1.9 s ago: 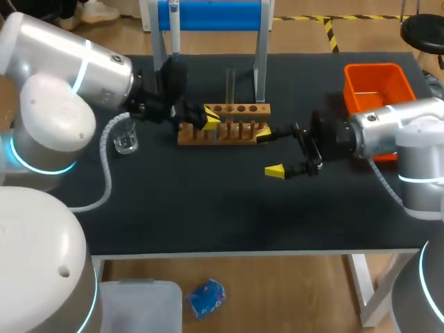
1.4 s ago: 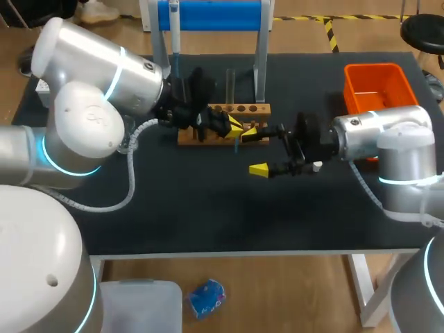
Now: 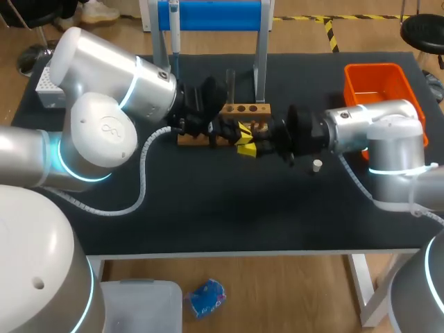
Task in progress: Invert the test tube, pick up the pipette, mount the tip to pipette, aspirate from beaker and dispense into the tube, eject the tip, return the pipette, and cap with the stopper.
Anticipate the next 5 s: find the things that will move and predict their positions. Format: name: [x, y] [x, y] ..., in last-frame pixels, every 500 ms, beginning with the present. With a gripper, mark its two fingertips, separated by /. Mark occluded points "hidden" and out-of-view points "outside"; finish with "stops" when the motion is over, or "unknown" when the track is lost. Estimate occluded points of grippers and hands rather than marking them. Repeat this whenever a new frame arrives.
translucent blue pipette tip: [242, 145] [242, 146] [251, 155] [279, 164] [303, 170] [309, 171] stops
robot's left gripper: [251, 136]/[251, 139] [251, 126]/[253, 134] [206, 76]/[224, 104] [190, 66]/[210, 89] [190, 67]/[210, 90] [165, 51]/[192, 67] [160, 41]/[190, 50] [166, 37]/[196, 46] [163, 36]/[194, 44] [171, 31]/[190, 35] [170, 28]/[186, 32]
robot's right gripper: [235, 149]/[234, 144] [235, 149]/[234, 147] [241, 159]/[240, 157] [268, 167]/[267, 165] [297, 173]/[296, 171] stops

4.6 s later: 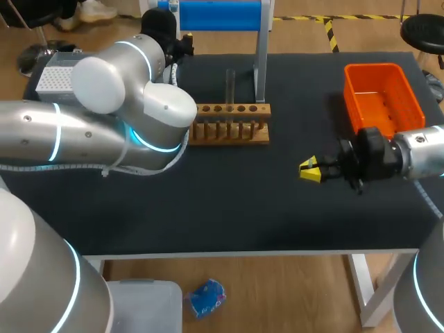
white and blue pipette: [175, 32] [175, 32] [175, 32] [175, 32] [175, 32] [175, 31] [175, 30] [180, 23] [184, 16] [204, 36] [222, 56]
robot's left gripper: [173, 31]/[188, 35] [169, 28]/[185, 31] [168, 26]/[183, 29] [168, 23]/[182, 26] [169, 23]/[182, 26] [169, 24]/[181, 26] [170, 21]/[179, 22] [171, 4]/[180, 5] [183, 2]/[192, 4] [201, 21]/[209, 25] [226, 51]/[233, 58]

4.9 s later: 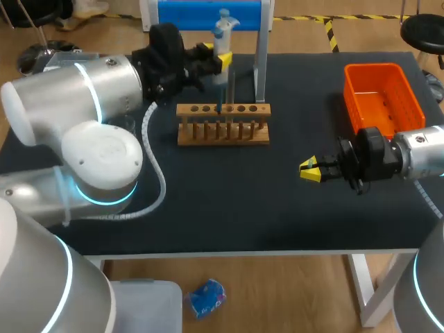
translucent blue pipette tip: [309, 171] [309, 171] [309, 171] [309, 171] [304, 169] [292, 164] [273, 152] [263, 142] stops
white and blue pipette: [222, 56] [225, 62] [245, 66] [264, 67] [273, 67] stops
robot's left gripper: [223, 47]/[230, 53] [228, 54]/[234, 60] [246, 63]/[250, 70] [270, 61]/[274, 69] [280, 63]/[284, 71] stops
robot's right gripper: [298, 173]/[297, 171] [298, 173]/[297, 171] [298, 173]/[297, 171] [298, 173]/[297, 171] [298, 173]/[297, 171] [282, 166]/[281, 164] [262, 155]/[261, 153] [252, 145]/[252, 143] stops

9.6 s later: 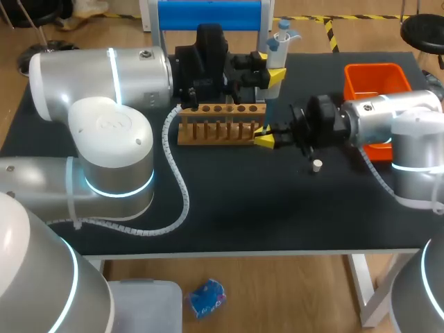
translucent blue pipette tip: [263, 137] [263, 136] [262, 135] [262, 134] [262, 135] [262, 136] [253, 133] [236, 132] [220, 132] [200, 125] [176, 124]
white and blue pipette: [276, 67] [276, 66] [277, 65] [277, 65] [276, 66] [276, 67] [268, 66] [249, 66] [228, 65] [200, 56] [172, 57]
robot's left gripper: [280, 62]/[285, 70] [280, 61]/[285, 69] [280, 61]/[285, 69] [280, 60]/[285, 68] [281, 60]/[285, 68] [281, 59]/[285, 68] [279, 62]/[284, 70] [249, 60]/[254, 68] [240, 60]/[246, 68] [208, 47]/[213, 54] [155, 50]/[159, 58]
robot's right gripper: [252, 140]/[251, 138] [252, 137]/[251, 135] [251, 136]/[250, 134] [251, 135]/[250, 133] [251, 134]/[250, 132] [251, 134]/[250, 131] [265, 151]/[256, 128] [279, 164]/[268, 135] [280, 164]/[268, 135] [249, 163]/[243, 133] [215, 166]/[214, 134]

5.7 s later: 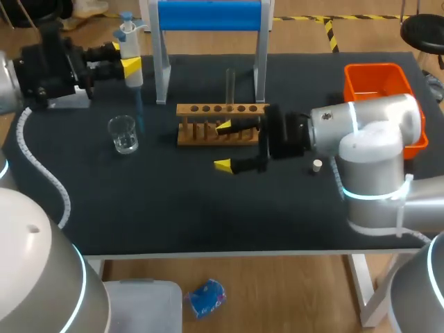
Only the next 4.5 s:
translucent blue pipette tip: [141, 123] [132, 123] [123, 121] [125, 122] [122, 120] [120, 120] [122, 126] [124, 133] [126, 135] [127, 138]
white and blue pipette: [132, 60] [117, 60] [110, 62] [112, 65] [112, 64] [110, 63] [112, 71] [114, 79] [115, 84] [116, 89]
robot's left gripper: [135, 50]/[139, 58] [121, 51]/[125, 59] [114, 53]/[118, 61] [115, 56]/[119, 64] [115, 56]/[118, 64] [113, 56]/[117, 63] [112, 62]/[116, 69] [116, 71]/[120, 78] [119, 79]/[123, 85] [118, 83]/[122, 89]
robot's right gripper: [212, 164]/[214, 134] [189, 169]/[195, 140] [164, 166]/[173, 139] [148, 165]/[158, 140] [137, 165]/[148, 141] stops

